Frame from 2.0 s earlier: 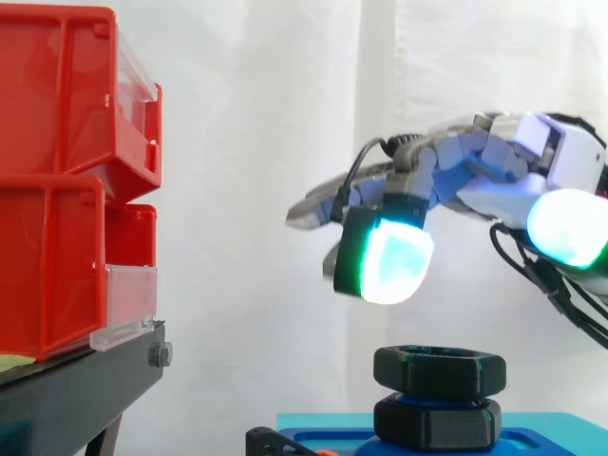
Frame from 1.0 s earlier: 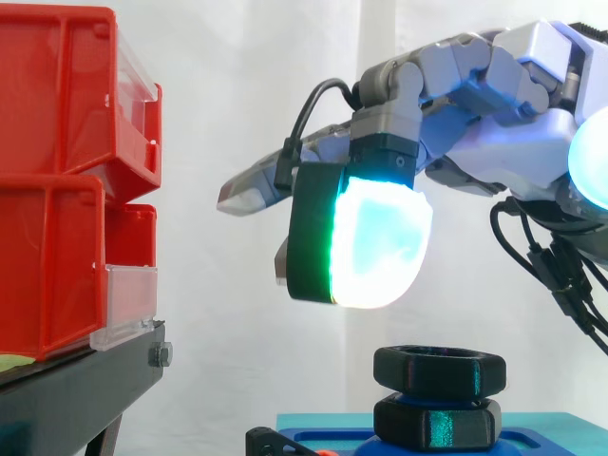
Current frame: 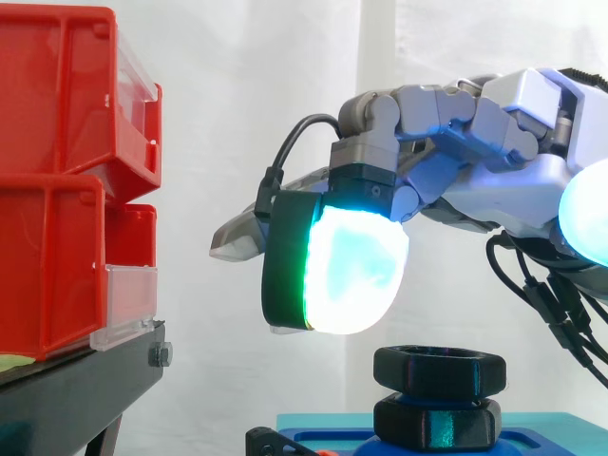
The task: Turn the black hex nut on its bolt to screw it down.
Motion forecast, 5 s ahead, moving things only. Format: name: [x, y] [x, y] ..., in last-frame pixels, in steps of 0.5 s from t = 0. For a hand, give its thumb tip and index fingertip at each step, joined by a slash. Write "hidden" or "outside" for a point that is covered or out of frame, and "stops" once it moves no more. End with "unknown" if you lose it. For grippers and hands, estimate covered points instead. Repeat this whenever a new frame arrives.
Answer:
robot hand with glowing fingertips: [572, 211]/[336, 331] [551, 258]/[333, 374] [536, 230]/[325, 344] [527, 240]/[323, 345] [526, 255]/[330, 356] [525, 271]/[336, 364] [520, 279]/[344, 364] [520, 292]/[359, 366] [523, 280]/[375, 346] [533, 215]/[354, 291] [546, 169]/[318, 261]

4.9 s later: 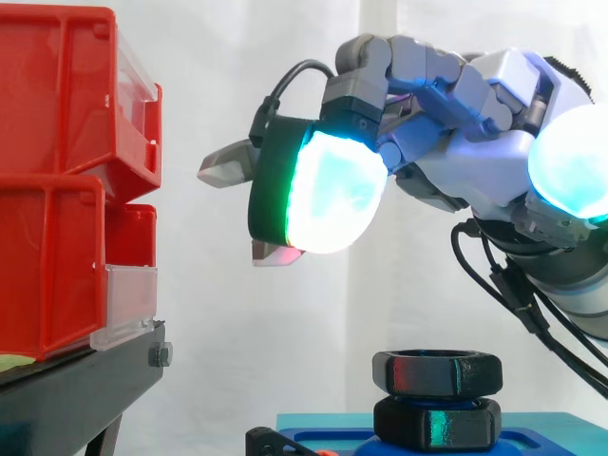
robot hand with glowing fingertips: [541, 160]/[317, 250] [562, 207]/[319, 308] [541, 239]/[319, 330] [532, 265]/[337, 346] [536, 303]/[353, 379] [535, 322]/[355, 393] [526, 325]/[348, 390] [515, 323]/[344, 381] [519, 316]/[355, 365] [540, 286]/[373, 338] [534, 276]/[347, 334]

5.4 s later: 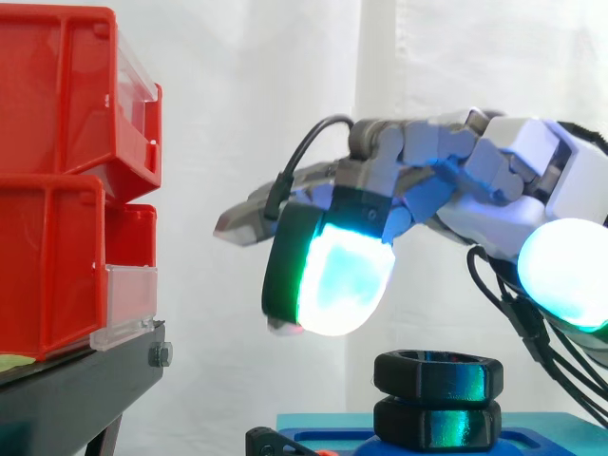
robot hand with glowing fingertips: [530, 269]/[327, 332] [495, 298]/[313, 378] [493, 304]/[325, 379] [501, 312]/[334, 384] [506, 316]/[345, 383] [512, 321]/[356, 382] [516, 312]/[359, 375] [519, 281]/[352, 359] [521, 250]/[345, 343] [516, 252]/[339, 356] [504, 277]/[334, 389]

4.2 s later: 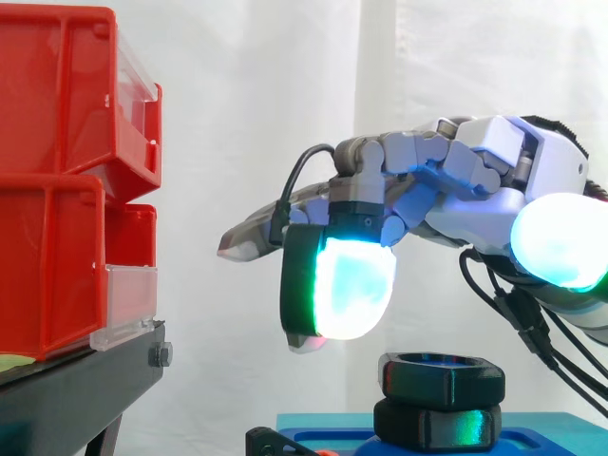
robot hand with glowing fingertips: [523, 237]/[342, 336] [511, 262]/[337, 369] [499, 286]/[332, 402] [491, 307]/[330, 428] [493, 308]/[337, 422] [493, 298]/[342, 398] [493, 285]/[347, 378] [492, 252]/[336, 363] [490, 219]/[325, 348] [498, 249]/[344, 385] [496, 261]/[351, 383]

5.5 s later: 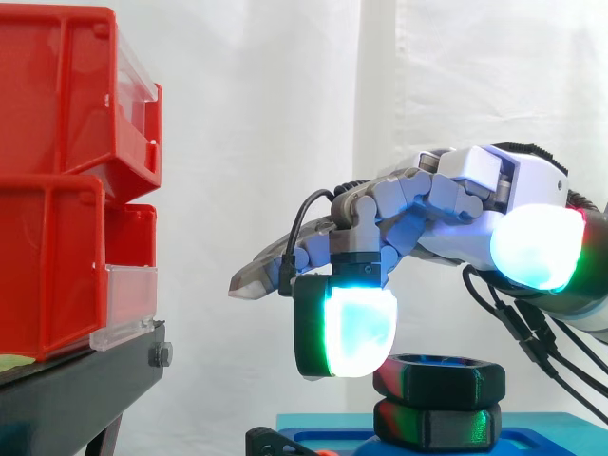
robot hand with glowing fingertips: [501, 243]/[355, 374] [501, 245]/[353, 359] [502, 256]/[353, 349] [497, 302]/[313, 324] [498, 232]/[306, 293] [510, 300]/[314, 377] [524, 341]/[320, 415] [508, 409]/[326, 418] [495, 418]/[332, 413] [507, 414]/[345, 417] [505, 397]/[342, 404]

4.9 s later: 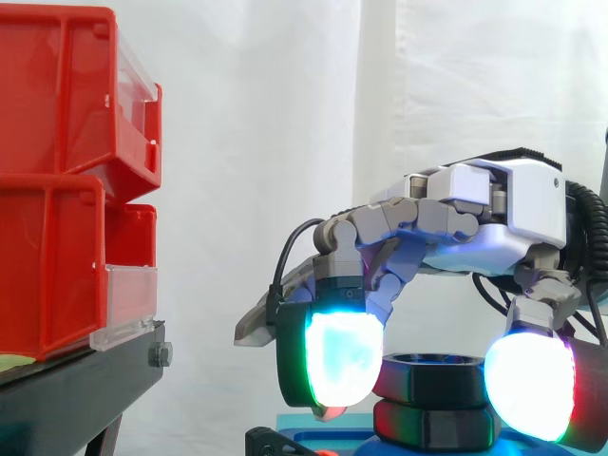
robot hand with glowing fingertips: [504, 397]/[342, 404] [506, 398]/[342, 404] [509, 406]/[340, 408] [515, 417]/[337, 412] [524, 335]/[349, 343] [537, 191]/[369, 225] [549, 48]/[389, 107] [598, 32]/[572, 85] outside outside outside

